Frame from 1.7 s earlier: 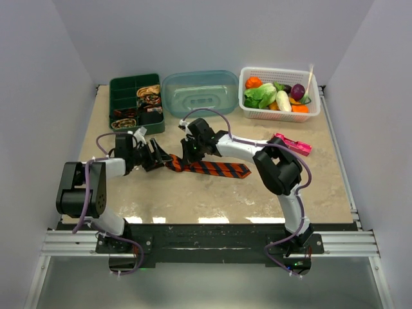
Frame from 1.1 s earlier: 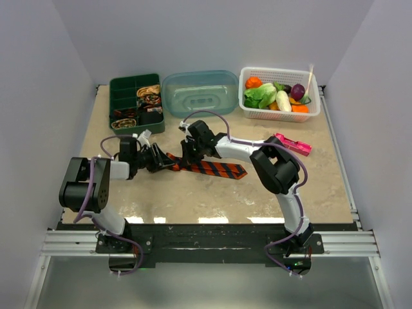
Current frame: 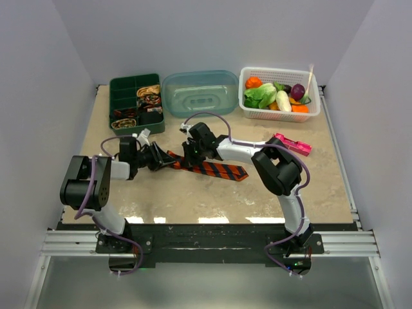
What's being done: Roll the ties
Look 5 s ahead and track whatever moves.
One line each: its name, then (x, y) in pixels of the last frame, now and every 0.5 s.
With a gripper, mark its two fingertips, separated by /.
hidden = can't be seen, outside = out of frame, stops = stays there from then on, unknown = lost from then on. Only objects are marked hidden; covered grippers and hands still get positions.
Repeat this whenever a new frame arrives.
orange and navy striped tie: (207, 168) (205, 167) (204, 167) (205, 167) (204, 167) (202, 167) (199, 166) (193, 164) (189, 162) (189, 162) (193, 162)
robot's left gripper: (173, 162)/(175, 160) (171, 162)/(174, 160) (170, 161)/(173, 159) (171, 159)/(174, 157) (171, 159)/(174, 157) (165, 159)/(169, 156) (164, 160)/(168, 158) (161, 156)/(166, 155) (155, 155)/(160, 154) (153, 156)/(159, 156) (158, 154)/(163, 155)
robot's right gripper: (185, 166)/(185, 166) (184, 167)/(184, 167) (186, 163)/(186, 163) (188, 167)/(188, 167) (186, 169)/(186, 169) (181, 161)/(181, 161) (175, 158)/(175, 158) (176, 157)/(176, 157) (183, 153)/(183, 153) (184, 157)/(184, 157) (186, 160)/(186, 160)

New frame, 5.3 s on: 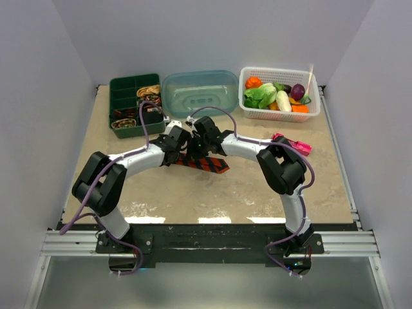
robot's left gripper: (163, 154)/(171, 155) (163, 155)/(171, 155) (166, 151)/(176, 152) (166, 150)/(175, 151) (163, 149)/(169, 150) (163, 149)/(168, 150) (166, 151)/(177, 154) (169, 151)/(187, 155) (156, 142)/(176, 141) (149, 152)/(165, 144) (156, 155)/(170, 147)
robot's right gripper: (186, 160)/(186, 160) (186, 161)/(186, 161) (186, 162)/(186, 162) (188, 163)/(188, 163) (188, 164)/(188, 164) (200, 160)/(200, 160) (207, 162)/(207, 162) (207, 161)/(207, 161) (193, 147)/(193, 147) (177, 151)/(177, 151) (180, 150)/(180, 150)

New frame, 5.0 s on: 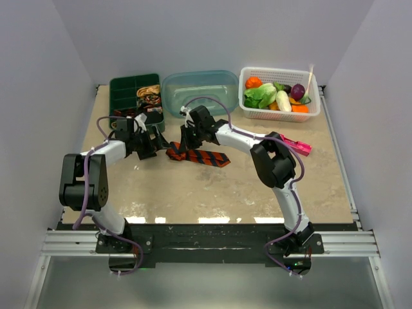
robot's left gripper: (157, 154)/(171, 147) (164, 152)/(176, 145) (163, 157)/(167, 155) (175, 167)/(175, 167) (177, 163)/(177, 163) (180, 160)/(180, 160) (168, 165)/(179, 161) (155, 160)/(167, 152) (162, 152)/(173, 145) (169, 150)/(178, 145) (173, 151)/(178, 147)
robot's right gripper: (180, 150)/(180, 150) (181, 151)/(181, 151) (177, 142)/(177, 142) (179, 141)/(179, 141) (179, 146)/(179, 146) (178, 147)/(178, 147) (184, 137)/(184, 137) (180, 136)/(180, 136) (182, 150)/(182, 150) (184, 152)/(184, 152) (182, 148)/(182, 148)

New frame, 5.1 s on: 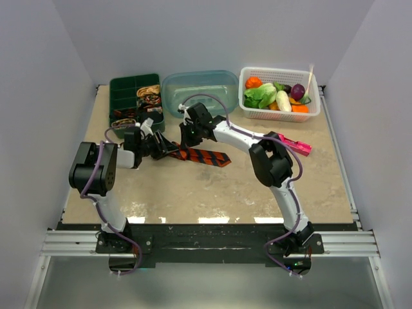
orange and navy striped tie: (198, 156) (199, 156) (200, 156) (200, 155) (199, 153) (199, 155) (195, 165) (192, 164) (189, 163) (185, 164) (183, 164)
robot's left gripper: (174, 151)/(178, 148) (175, 154)/(179, 150) (175, 154)/(180, 150) (175, 153)/(181, 149) (177, 154)/(180, 151) (178, 154)/(181, 151) (174, 158)/(178, 155) (168, 156)/(173, 154) (164, 156)/(171, 156) (158, 155)/(166, 156) (159, 160)/(166, 162)
robot's right gripper: (182, 148)/(182, 148) (188, 148)/(188, 148) (191, 158)/(191, 158) (185, 157)/(185, 157) (183, 149)/(183, 149) (192, 152)/(192, 152) (185, 162)/(185, 162) (186, 165)/(186, 165) (188, 158)/(188, 158) (188, 159)/(188, 159) (206, 150)/(206, 150)

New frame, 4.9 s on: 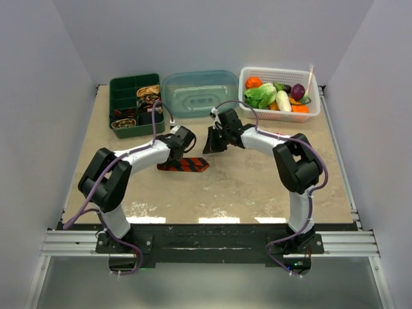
orange and navy striped tie: (183, 164) (184, 164) (191, 167) (191, 166) (190, 166) (190, 166) (192, 166) (194, 167) (196, 166) stops
robot's left gripper: (159, 160)/(166, 162) (161, 162)/(174, 167) (164, 162)/(181, 169) (165, 158)/(184, 164) (157, 139)/(179, 140) (137, 150)/(154, 142) (144, 155)/(159, 146) (157, 162)/(170, 155) (171, 166)/(182, 160) (179, 168)/(184, 164) (182, 170)/(184, 167)
robot's right gripper: (204, 152)/(204, 152) (207, 152)/(207, 152) (207, 152)/(207, 152) (207, 152)/(207, 152) (188, 141)/(188, 141) (164, 159)/(164, 159) (174, 160)/(174, 160) (182, 162)/(182, 162) (186, 162)/(186, 162) (189, 162)/(189, 162) (190, 159)/(190, 159)

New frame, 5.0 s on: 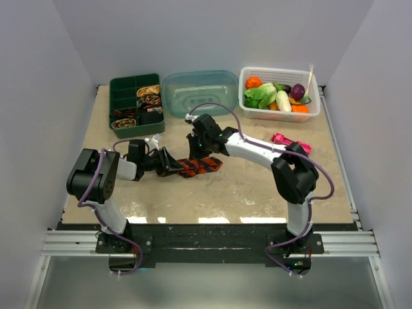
orange and navy striped tie: (198, 166) (198, 166) (197, 163) (195, 161) (193, 161) (190, 161) (188, 161) (187, 161) stops
robot's left gripper: (182, 170)/(184, 167) (182, 169)/(184, 167) (179, 166)/(182, 165) (179, 160)/(183, 159) (179, 156)/(183, 155) (180, 153)/(185, 153) (178, 153)/(183, 153) (173, 152)/(178, 153) (175, 154)/(180, 156) (185, 161)/(191, 165) (185, 161)/(202, 169)
robot's right gripper: (191, 158)/(191, 158) (195, 160)/(195, 160) (197, 165)/(197, 165) (195, 165)/(195, 165) (191, 164)/(191, 164) (185, 165)/(185, 165) (184, 165)/(184, 165) (195, 155)/(195, 155) (212, 158)/(212, 158) (219, 161)/(219, 161) (220, 161)/(220, 161)

